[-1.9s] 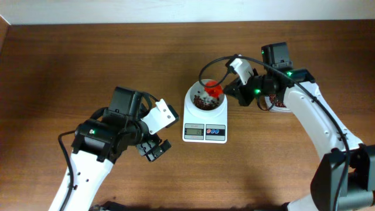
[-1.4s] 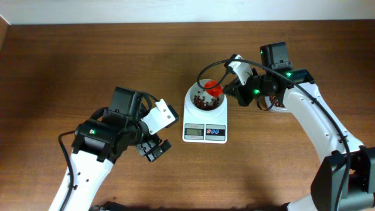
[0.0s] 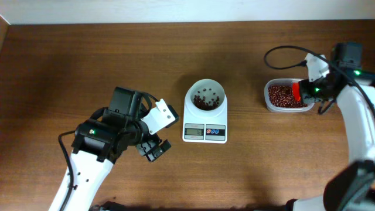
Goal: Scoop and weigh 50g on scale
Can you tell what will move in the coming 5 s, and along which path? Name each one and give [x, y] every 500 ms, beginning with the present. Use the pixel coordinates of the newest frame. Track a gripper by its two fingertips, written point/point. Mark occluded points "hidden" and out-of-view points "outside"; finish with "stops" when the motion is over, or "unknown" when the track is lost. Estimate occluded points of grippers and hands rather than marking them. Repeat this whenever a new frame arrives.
red measuring scoop: [301, 91] [294, 98] [297, 94] [254, 88] [228, 88] [221, 89] stops
robot's right gripper: [303, 91]/[303, 91] [287, 100]/[287, 100] [309, 96]/[309, 97] [279, 84]/[279, 84] [226, 90]/[226, 90] [226, 87]/[227, 87] [225, 91]/[225, 91] [227, 84]/[227, 84] [226, 87]/[226, 87] [224, 88]/[224, 88] [223, 88]/[223, 88]

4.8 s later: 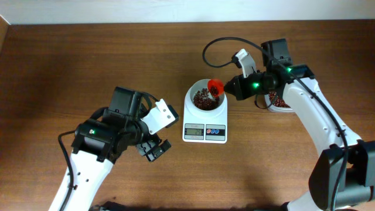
red measuring scoop: [222, 88] [220, 89] [218, 90] [215, 90] [216, 88] [218, 87] [250, 91] [295, 95] [287, 95] [293, 95] [281, 93]
robot's right gripper: [225, 88]/[225, 87] [223, 87]/[223, 87] [220, 89]/[220, 88] [218, 92]/[218, 91] [219, 88]/[219, 88] [219, 87]/[219, 86] [268, 77]/[269, 77] [288, 93]/[288, 93] [280, 95]/[280, 95] [295, 95]/[295, 95] [296, 95]/[296, 95]

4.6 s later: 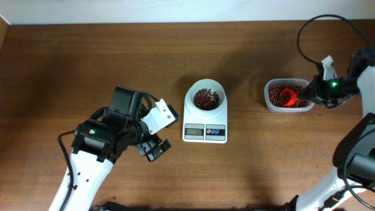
red measuring scoop: [295, 96] [277, 92] [259, 89] [241, 85] [233, 85] [225, 85] [222, 85] [224, 85] [224, 86] stops
robot's right gripper: [298, 95]/[298, 95] [297, 93]/[297, 94] [301, 88]/[301, 88] [248, 84]/[248, 84] [226, 85]/[226, 85] [229, 85]/[229, 85] [225, 83]/[225, 83] [224, 84]/[224, 84] [227, 83]/[227, 83] [226, 86]/[226, 86] [227, 88]/[227, 88]

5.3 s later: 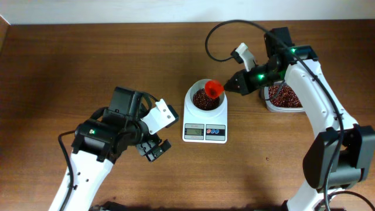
red measuring scoop: [221, 88] [222, 88] [223, 87] [224, 87] [224, 88] [220, 87] [249, 89] [303, 92] [289, 100] [287, 125] [304, 141]
robot's right gripper: [225, 87]/[225, 87] [227, 87]/[227, 87] [225, 85]/[225, 85] [227, 85]/[227, 85] [226, 87]/[226, 87] [220, 86]/[220, 86] [263, 81]/[263, 81] [309, 85]/[309, 85] [293, 107]/[293, 107] [287, 130]/[287, 130] [298, 143]/[299, 145]

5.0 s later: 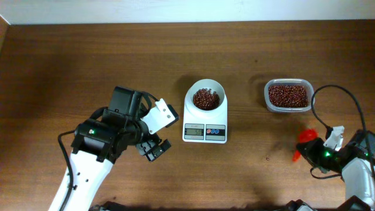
robot's right gripper: [297, 145]/[299, 147] [300, 129]/[316, 147] [309, 117]/[330, 130] [263, 148]/[286, 128] [242, 138]/[259, 110] [240, 162]/[254, 130] [243, 146]/[262, 118] [249, 129]/[278, 114] [259, 123]/[289, 113] [260, 129]/[290, 119] [261, 132]/[292, 123]

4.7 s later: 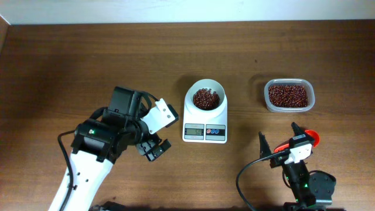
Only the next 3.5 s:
robot's left gripper: [152, 118]/[170, 144] [152, 118]/[170, 144] [152, 118]/[170, 144] [152, 118]/[170, 144] [122, 101]/[155, 114] [108, 122]/[141, 127] [108, 128]/[140, 130] [108, 128]/[139, 130]

